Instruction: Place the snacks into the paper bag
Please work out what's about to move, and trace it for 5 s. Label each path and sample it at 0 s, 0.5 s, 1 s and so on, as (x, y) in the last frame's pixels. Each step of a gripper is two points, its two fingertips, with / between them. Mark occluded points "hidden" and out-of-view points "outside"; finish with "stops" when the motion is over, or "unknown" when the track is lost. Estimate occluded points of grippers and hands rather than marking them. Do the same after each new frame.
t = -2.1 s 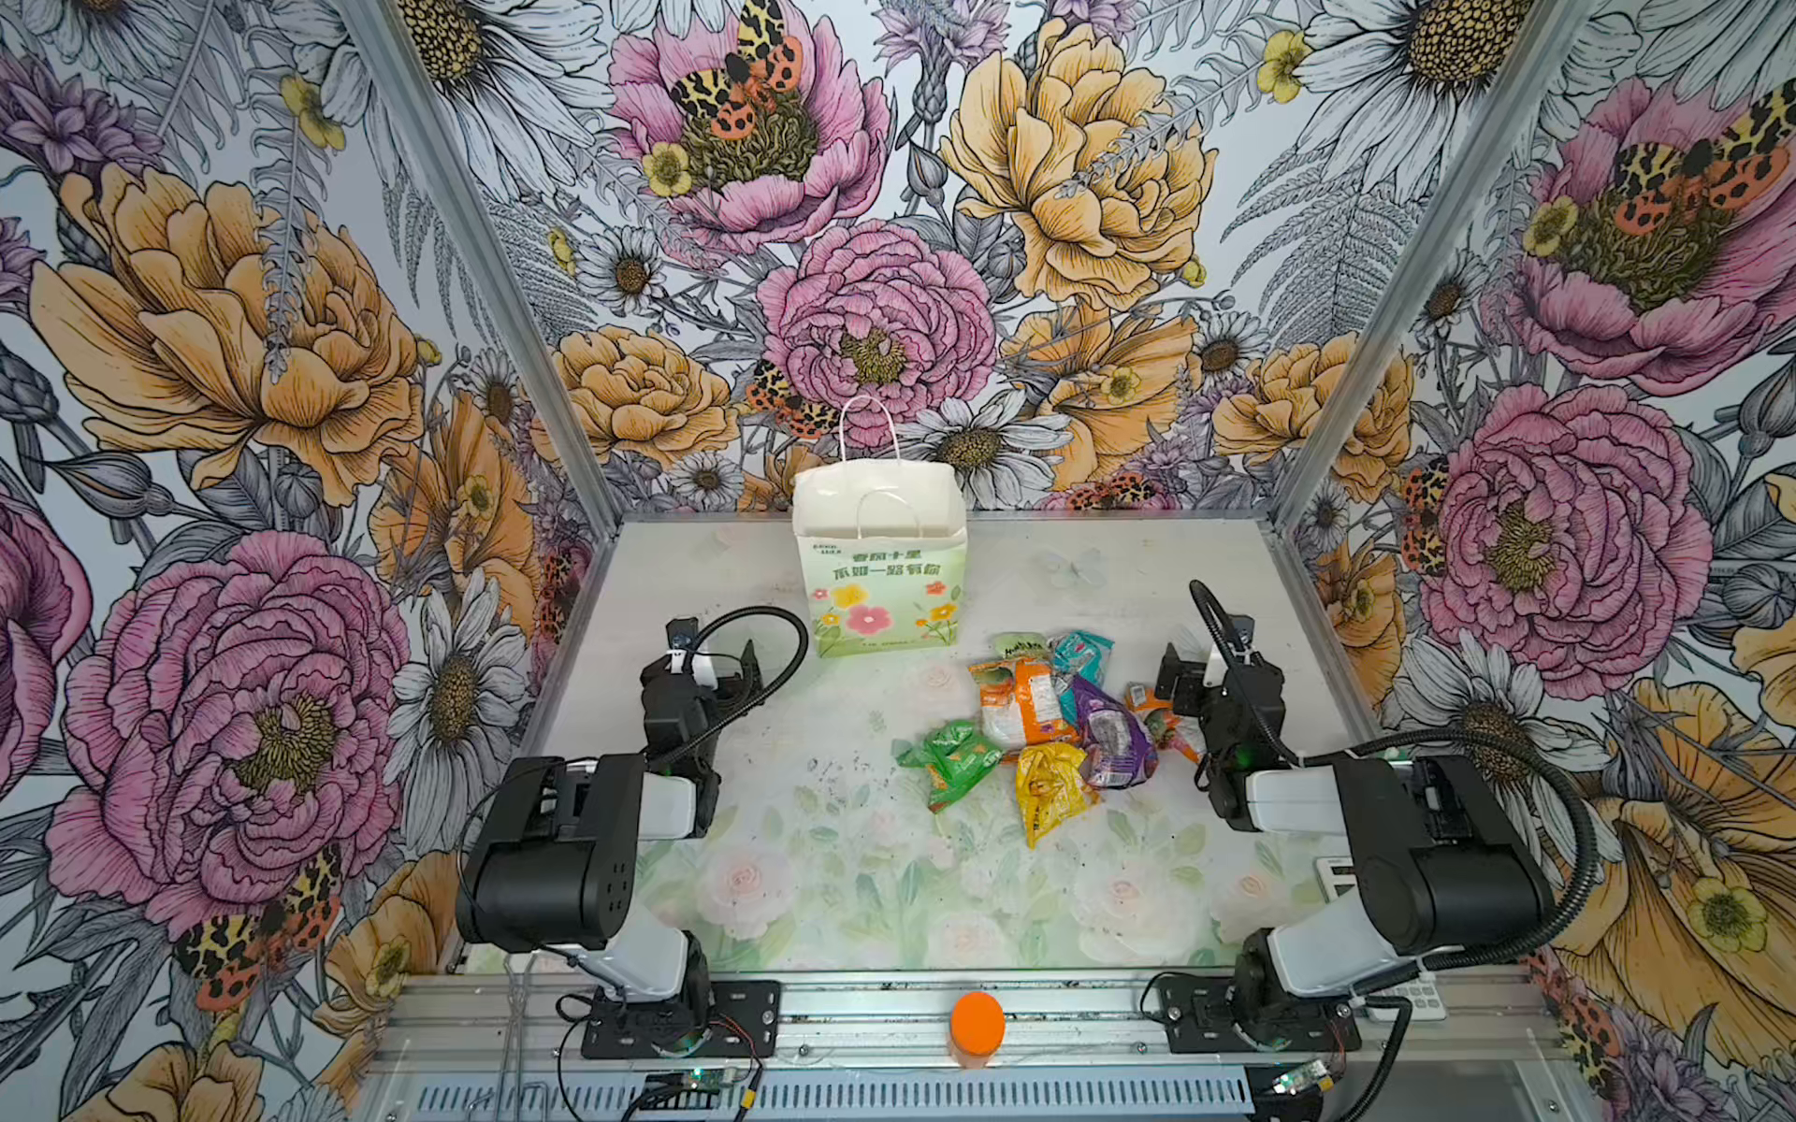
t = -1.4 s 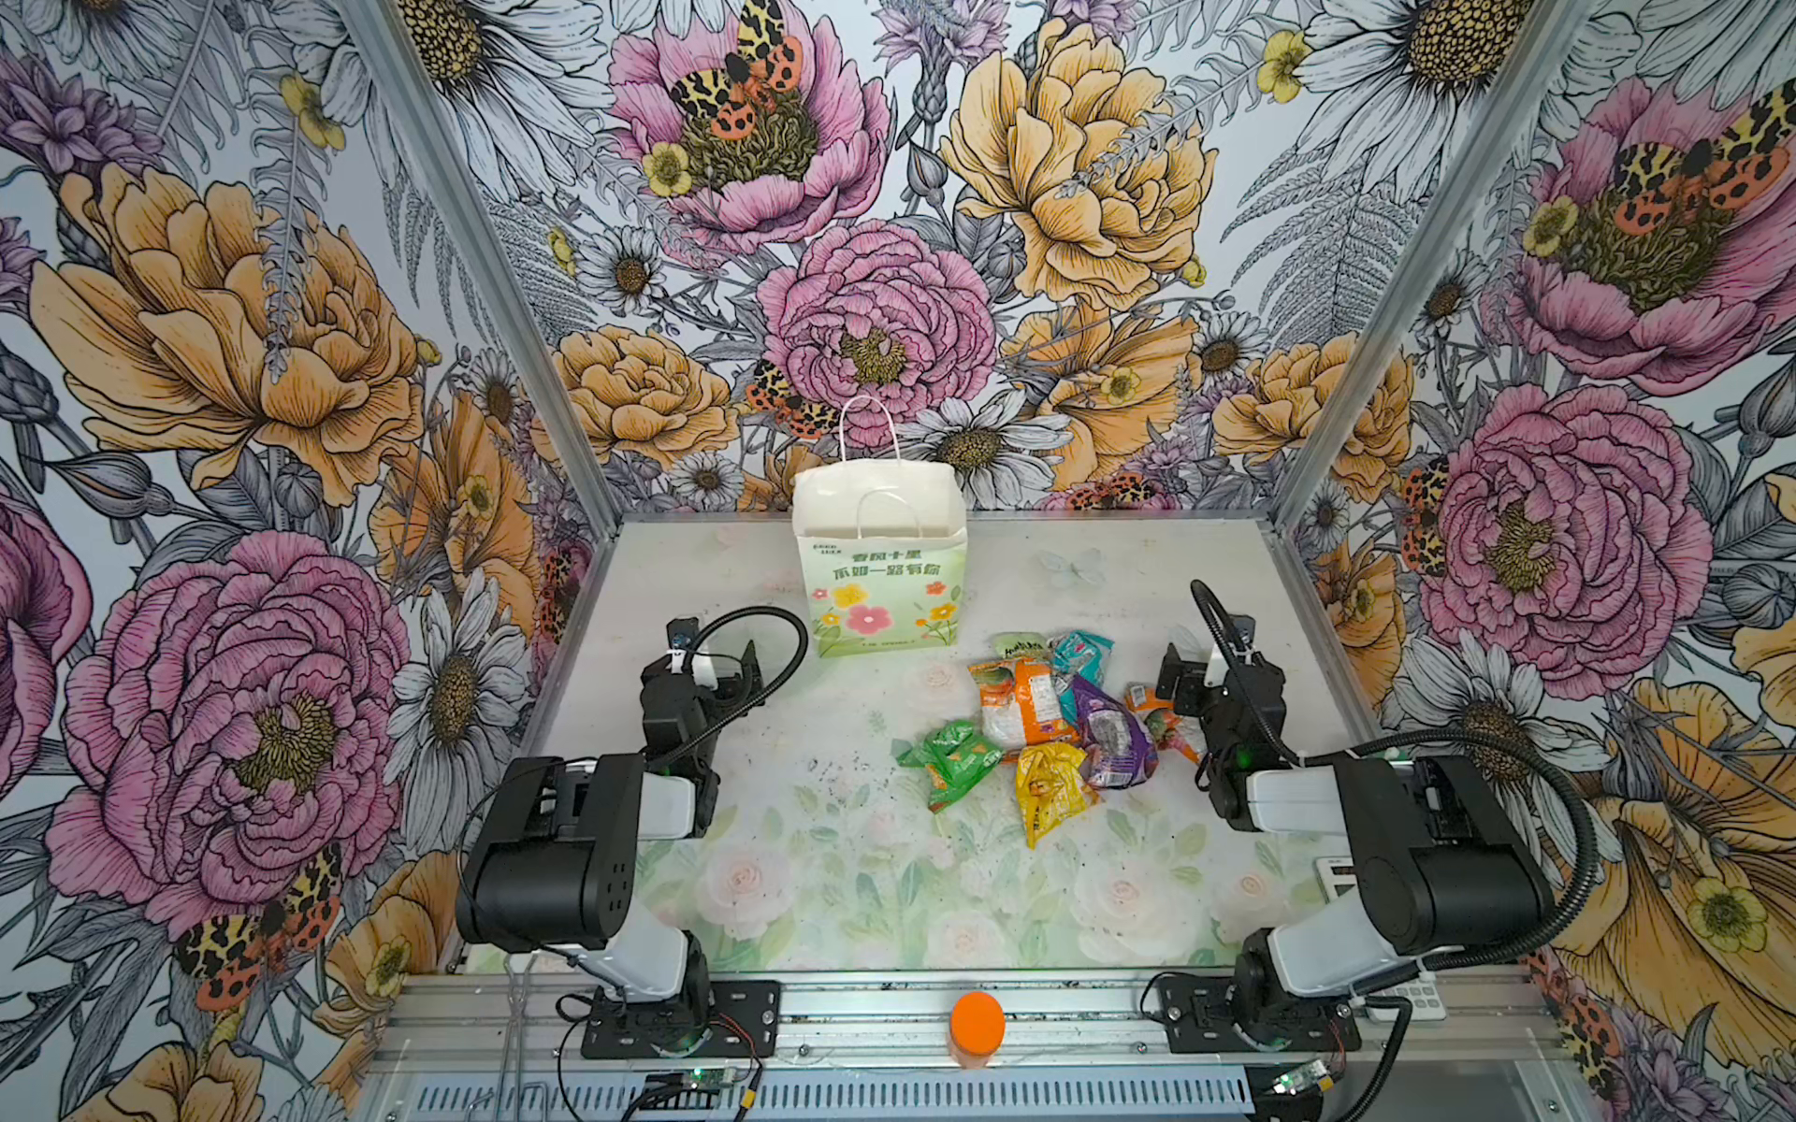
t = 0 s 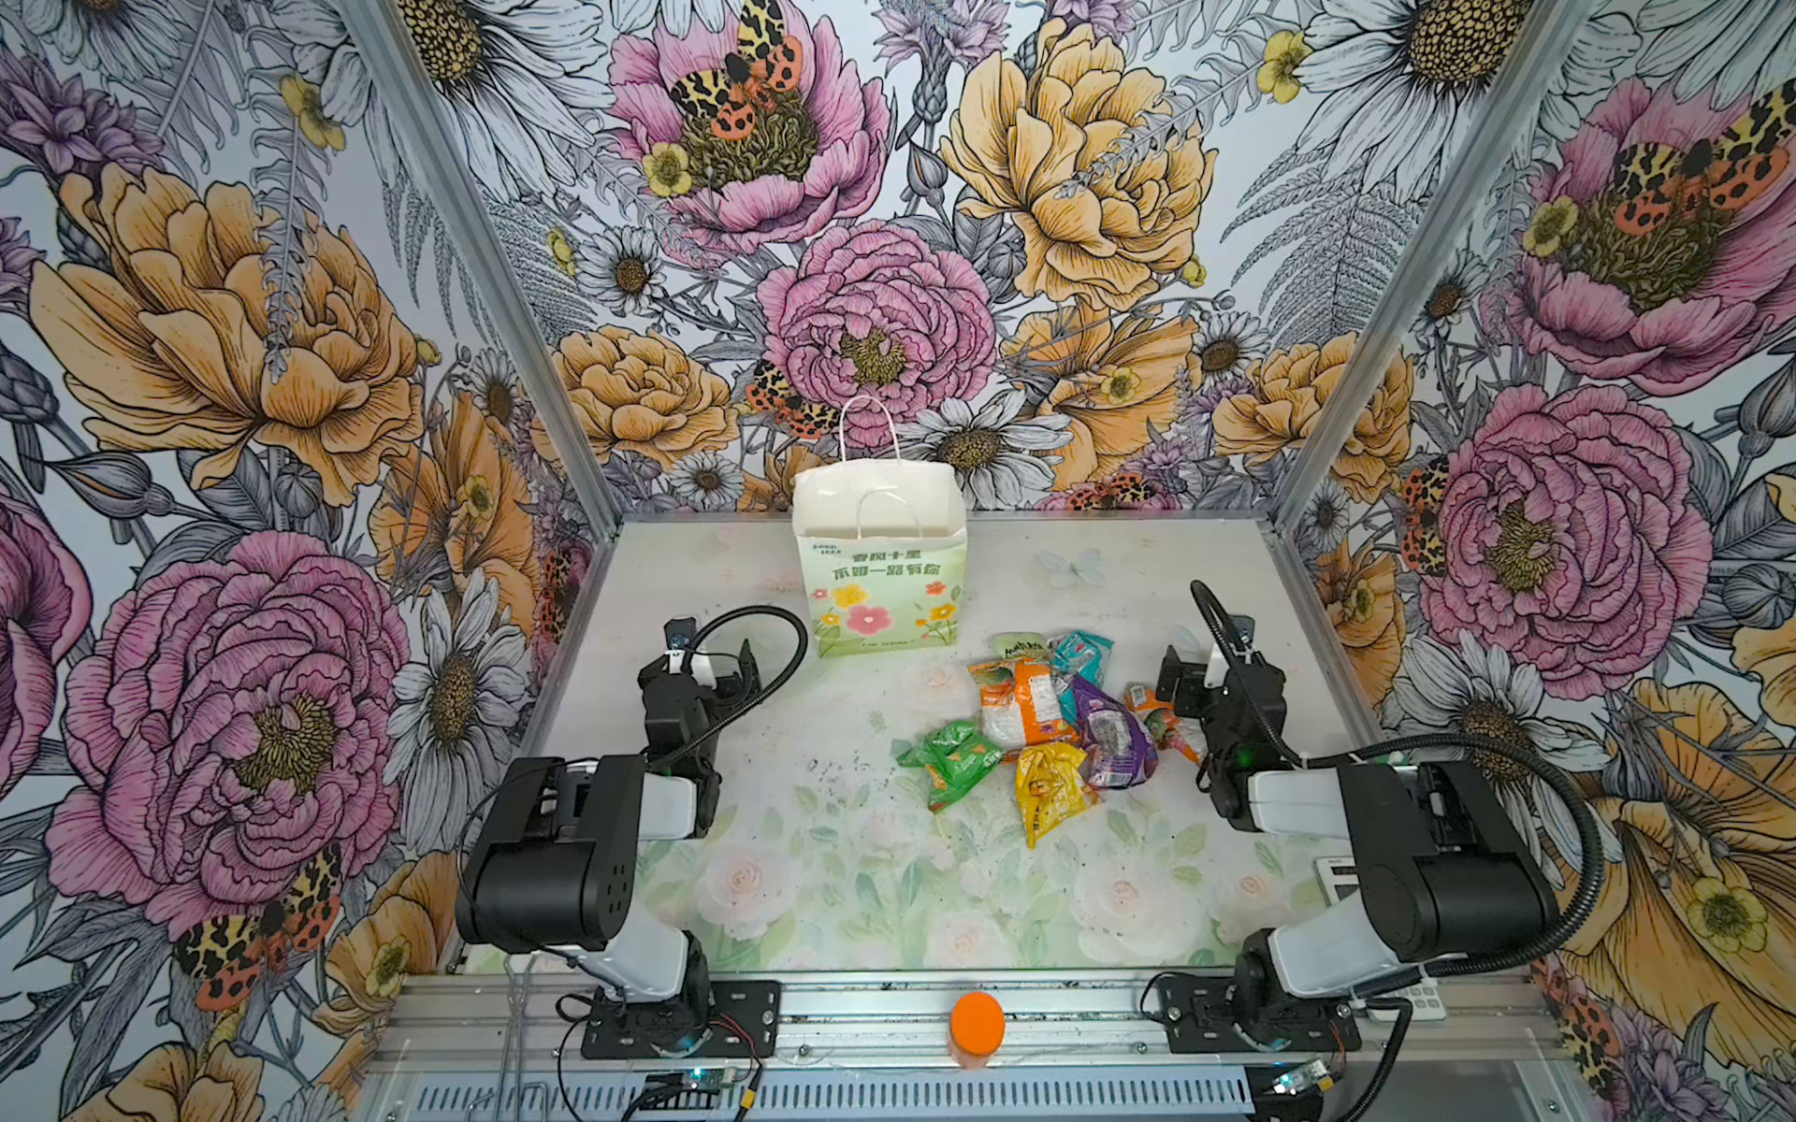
robot's left gripper: (680, 652)/(748, 645) (670, 612)/(742, 606) (669, 513)/(742, 502) (722, 491)/(782, 476) (710, 512)/(750, 481) (759, 475)/(794, 456) (782, 458)/(818, 446) (795, 463)/(832, 454) (807, 507)/(846, 500) (809, 505)/(852, 500) (808, 541)/(854, 535)
robot's right gripper: (1173, 649)/(1245, 658) (1166, 593)/(1240, 595) (1060, 547)/(1126, 534) (955, 577)/(1015, 557) (949, 591)/(1010, 574) (951, 599)/(1012, 584) (947, 603)/(1008, 588) (943, 599)/(1003, 584) (949, 579)/(1010, 566) (955, 563)/(1016, 551) (952, 548)/(1012, 538)

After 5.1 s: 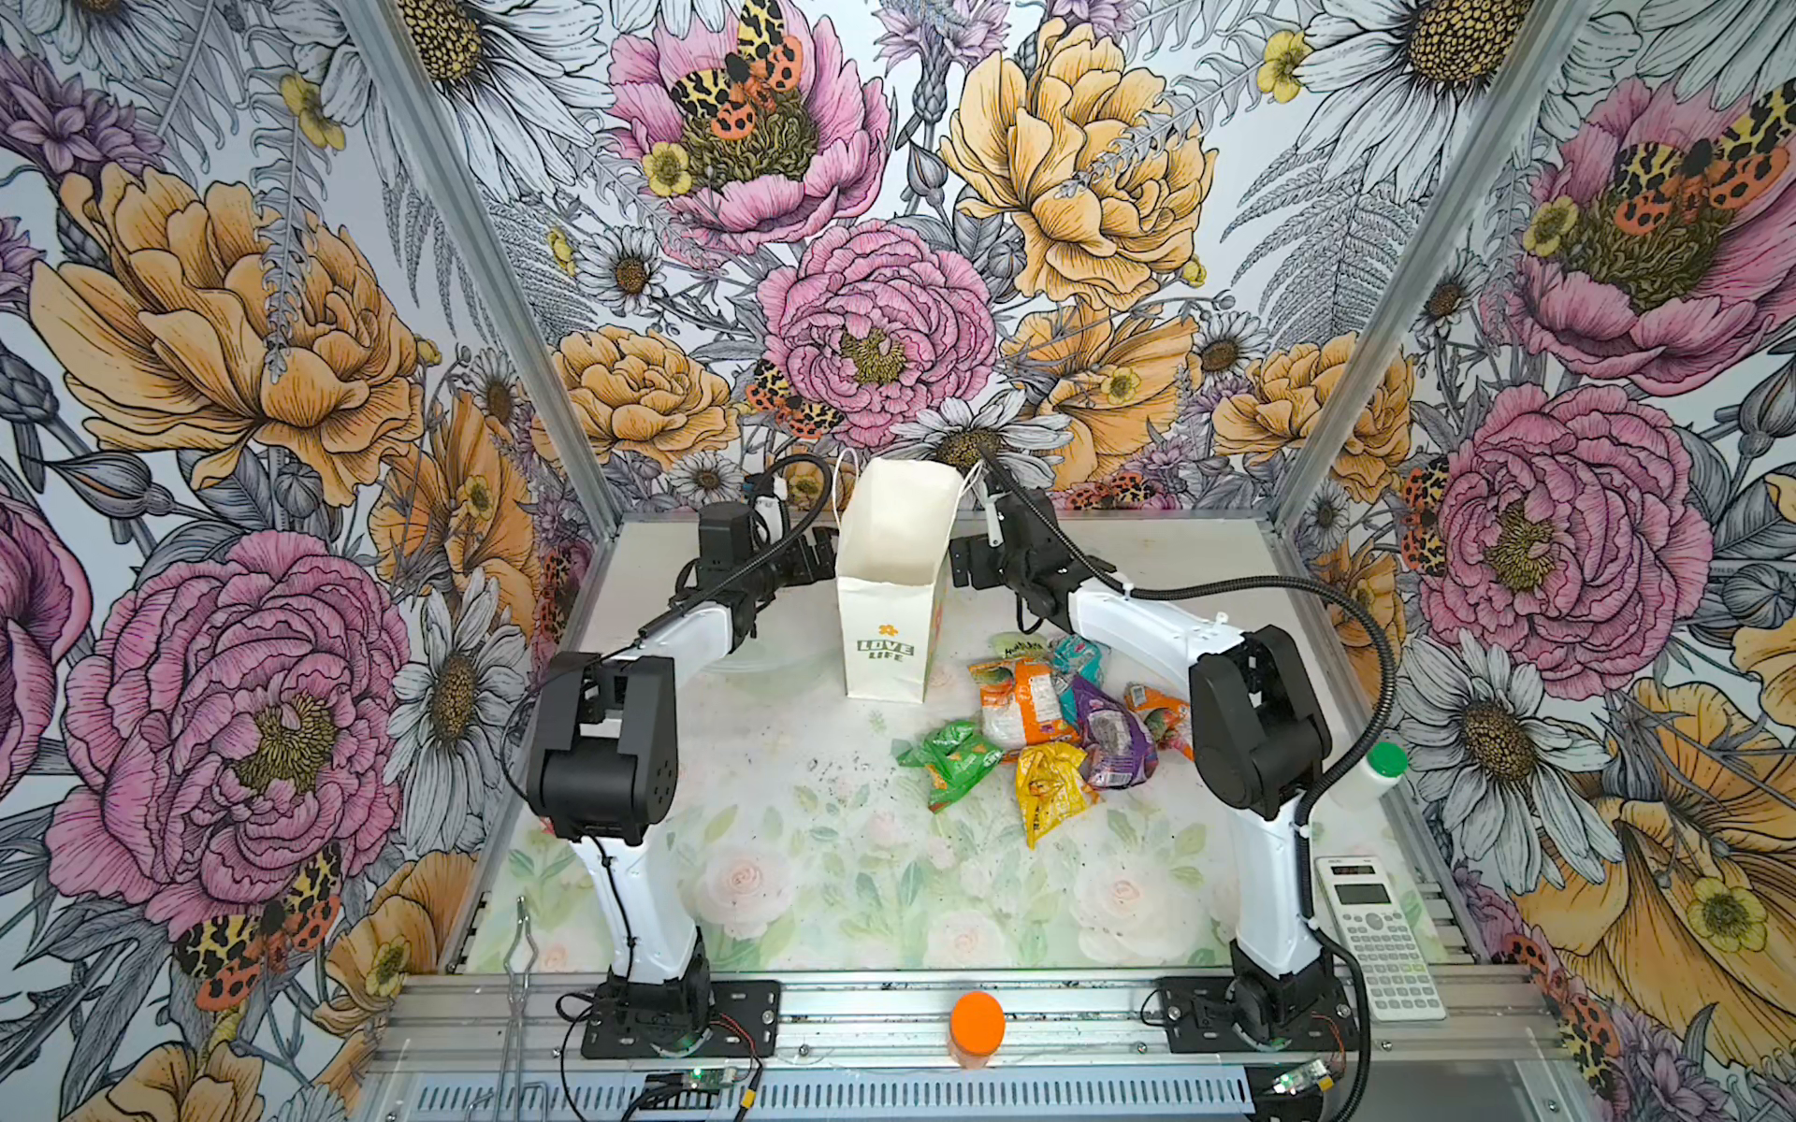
robot's left gripper: (801, 543)/(849, 536) (752, 505)/(818, 497) (747, 522)/(821, 516) (796, 545)/(867, 542) (804, 535)/(870, 531) (810, 531)/(856, 528) (814, 531)/(846, 529) (821, 532)/(843, 531) stops
robot's right gripper: (951, 549)/(1011, 538) (959, 569)/(1019, 556) (984, 593)/(1048, 579) (997, 617)/(1062, 605) stops

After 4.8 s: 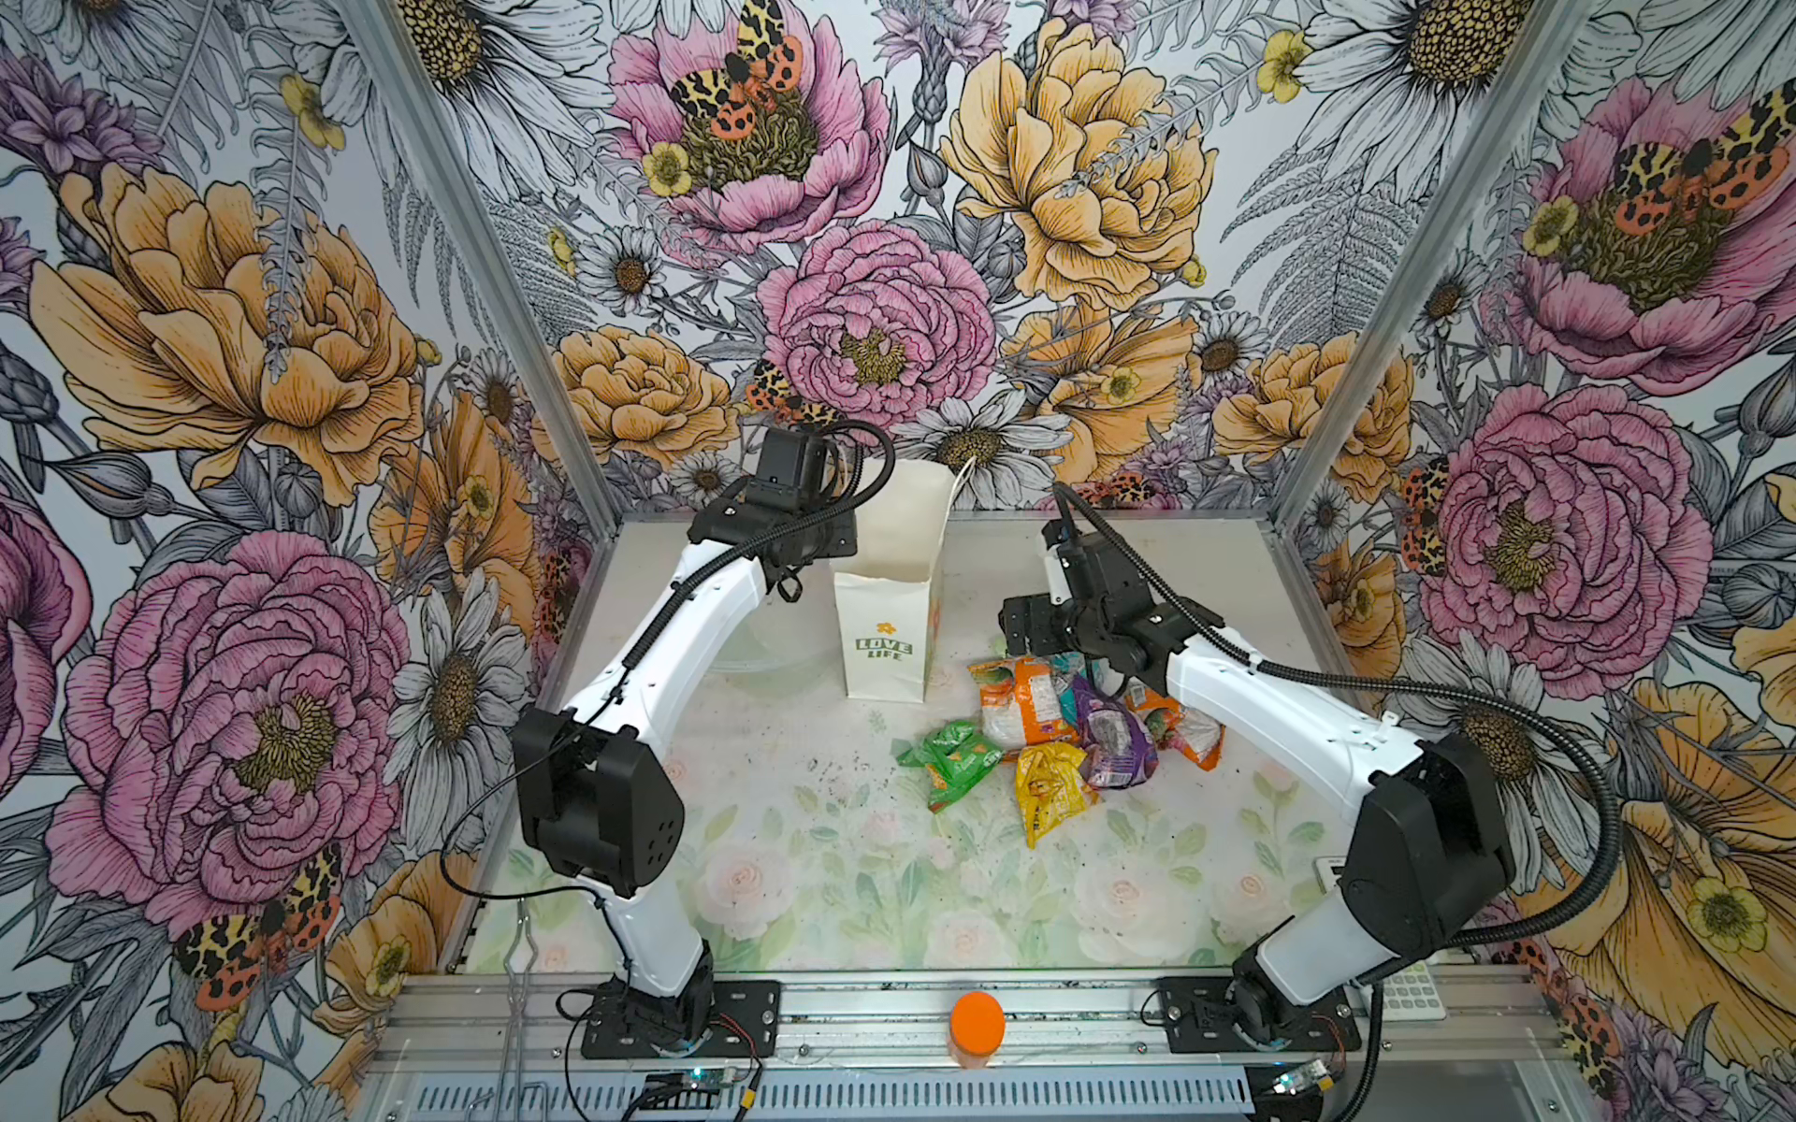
white floral paper bag: (892, 575) (892, 575) (892, 575) (890, 575) (888, 576) (883, 580) (876, 599) (868, 616) stops
robot's left gripper: (831, 527)/(839, 526) (829, 527)/(841, 526) (828, 529)/(843, 528) (825, 535)/(841, 534) (834, 535)/(834, 535) (830, 545)/(830, 545) (826, 556)/(826, 556) (815, 577)/(815, 577) stops
robot's right gripper: (1002, 618)/(1066, 609) (1002, 623)/(1066, 613) (1002, 623)/(1067, 614) (1003, 626)/(1067, 616) (1003, 626)/(1065, 617) (1000, 632)/(1060, 624) (958, 683)/(1018, 663) (928, 750)/(984, 713) (921, 780)/(972, 734) (931, 780)/(978, 735) (943, 770)/(972, 741)

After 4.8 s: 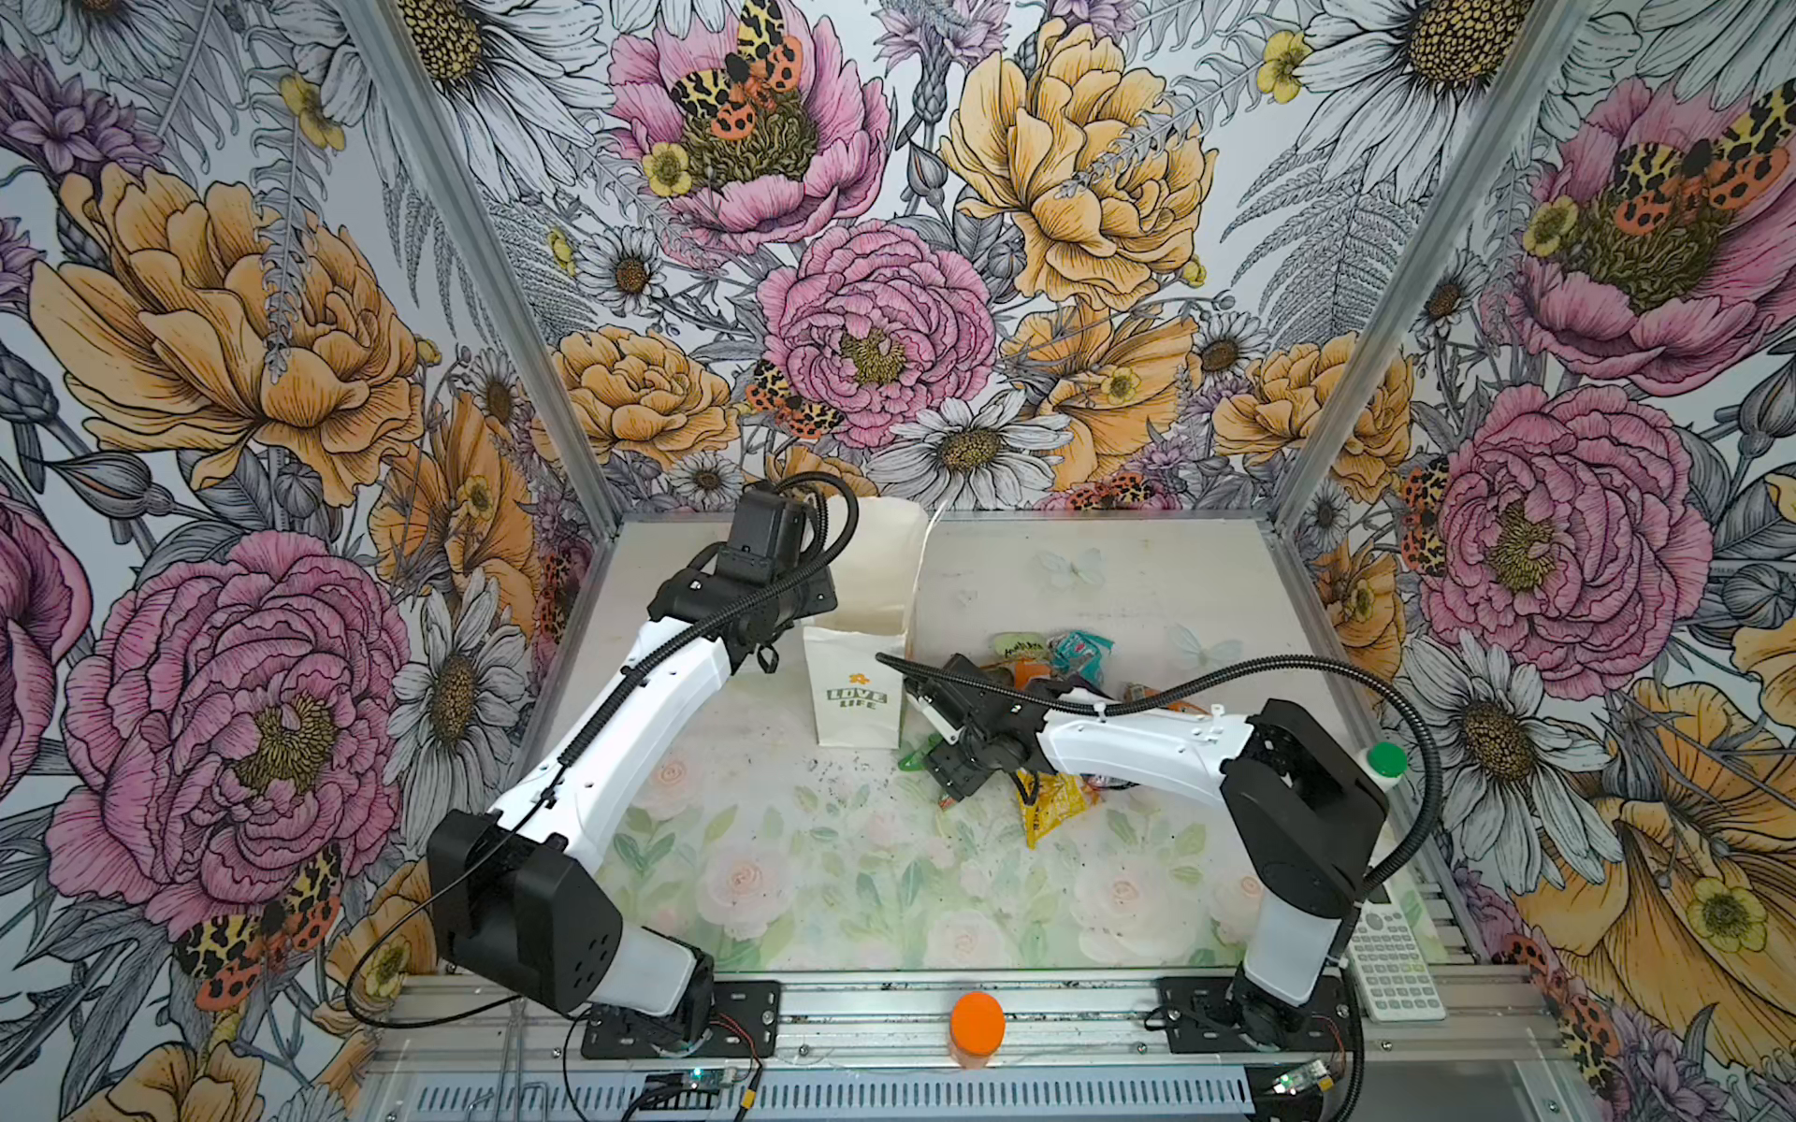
green snack packet: (948, 760) (945, 744) (942, 727) (936, 679) (921, 543) (880, 480) (870, 471) (870, 507) (875, 528) stops
robot's right gripper: (939, 773)/(976, 736) (949, 765)/(964, 750) (948, 748)/(956, 740) (952, 702)/(958, 695) (929, 542)/(936, 535) (873, 475)/(880, 471) (866, 470)/(873, 468) (855, 504)/(861, 502) (860, 525)/(867, 524) (859, 533)/(879, 530) (854, 535)/(882, 530)

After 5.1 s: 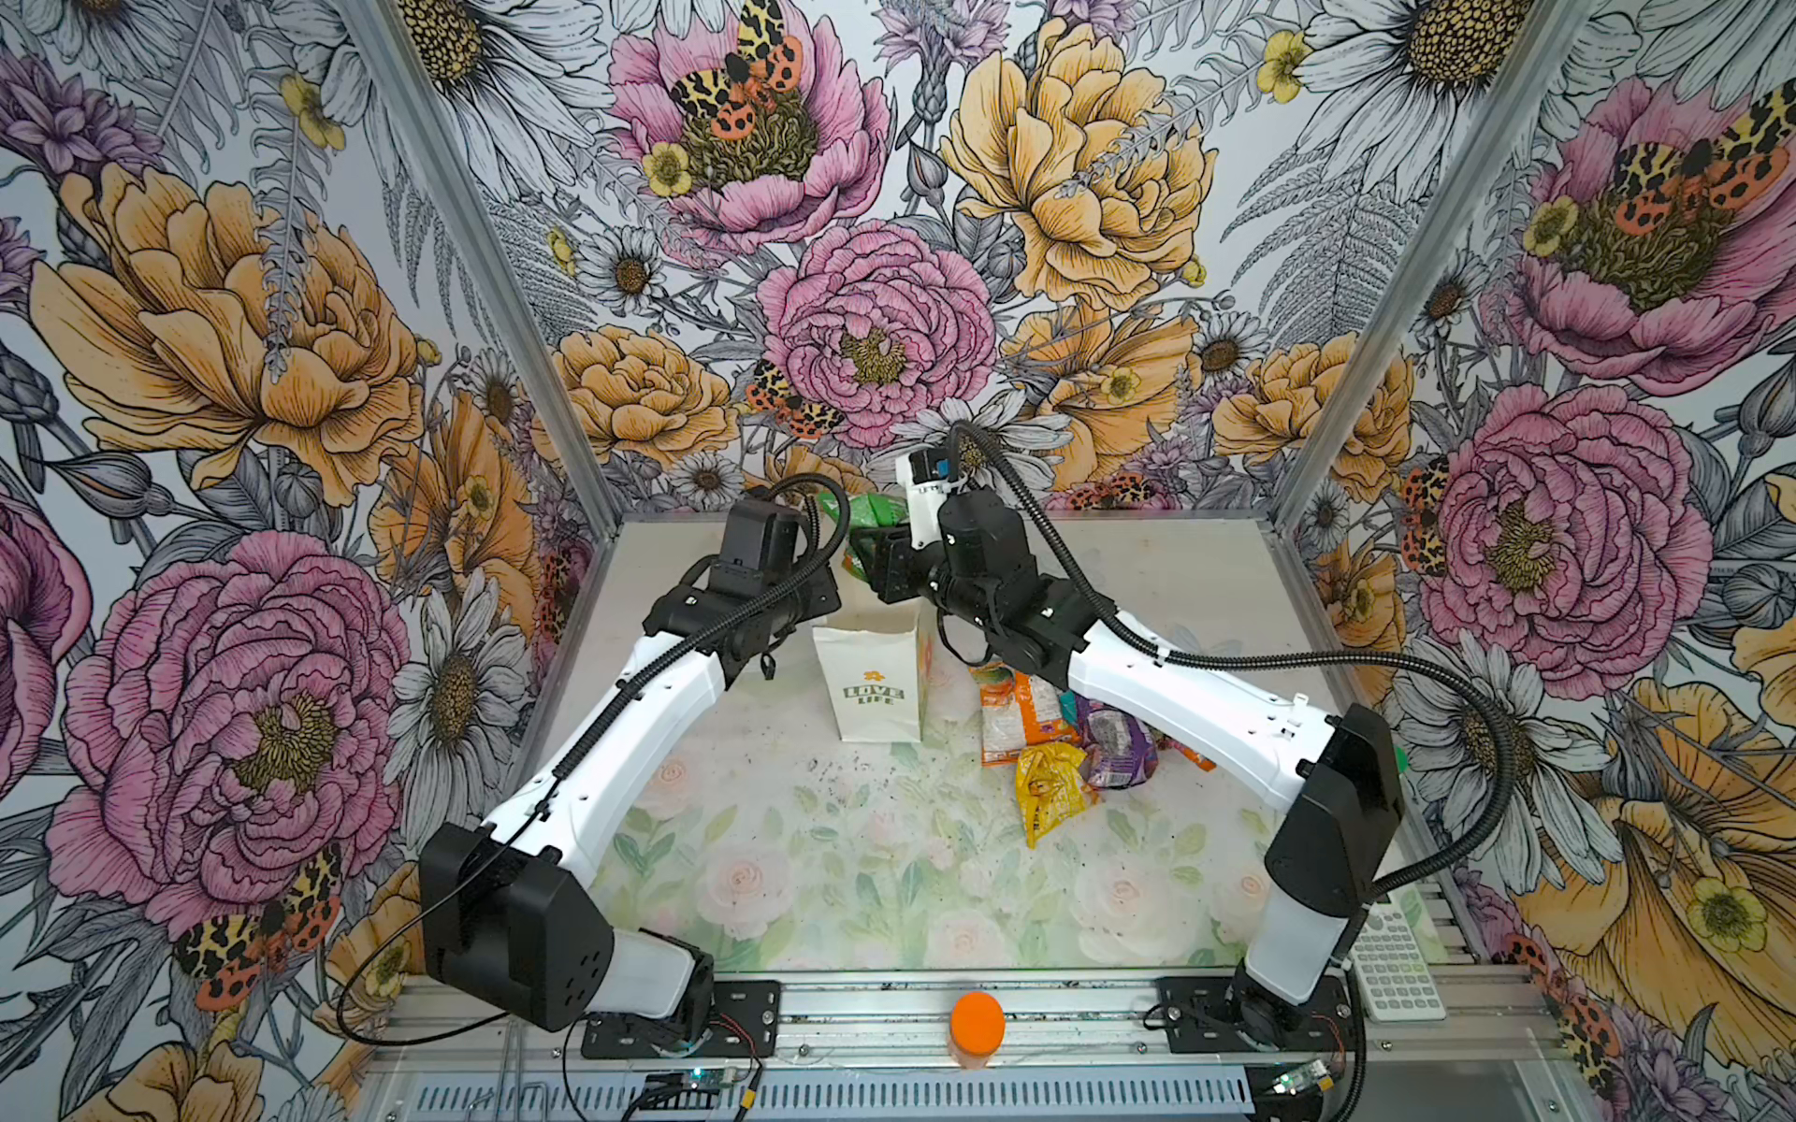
green snack packet: (878, 536) (878, 538) (878, 539) (882, 535) (887, 530) (890, 550) (890, 582) (885, 586) hidden hidden hidden
robot's right gripper: (853, 535)/(882, 531) (841, 540)/(884, 532) (833, 544)/(884, 534) (831, 544)/(885, 532) (845, 530)/(904, 519) (838, 535)/(897, 524) (839, 539)/(898, 527) (862, 526)/(922, 511) (876, 530)/(939, 513) (904, 534)/(970, 514) (993, 617)/(1065, 599)

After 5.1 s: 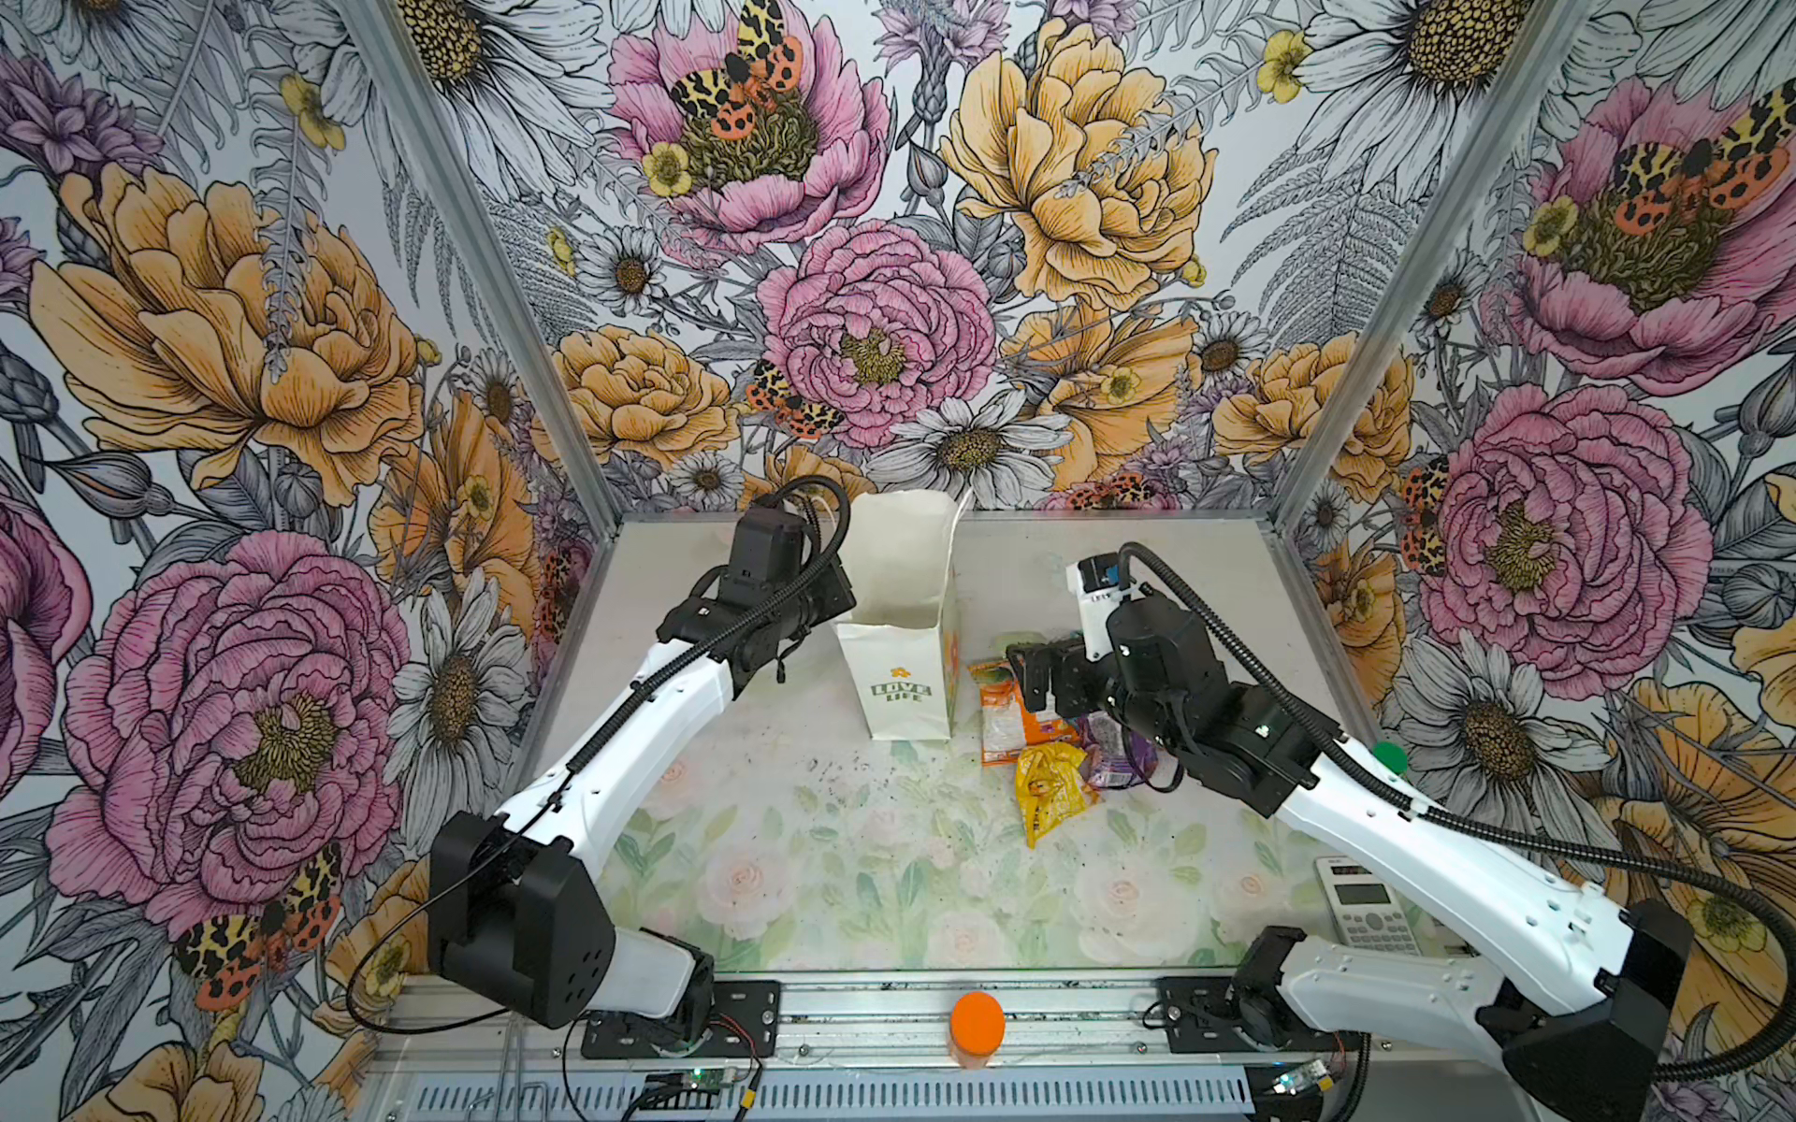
yellow snack packet: (1052, 788) (1052, 788) (1052, 788) (1052, 788) hidden (1038, 781) (1035, 763) (1034, 691) (1033, 620) (993, 529) (960, 480)
robot's right gripper: (1009, 651)/(1083, 634) (1037, 764)/(1112, 752) (1022, 798)/(1093, 776) (1008, 799)/(1077, 776) (1014, 797)/(1064, 779) (1029, 788)/(1048, 781) (1028, 784)/(1039, 780) (1035, 745)/(1046, 741) (1035, 641)/(1047, 636) (985, 534)/(997, 528) (954, 474)/(967, 469)

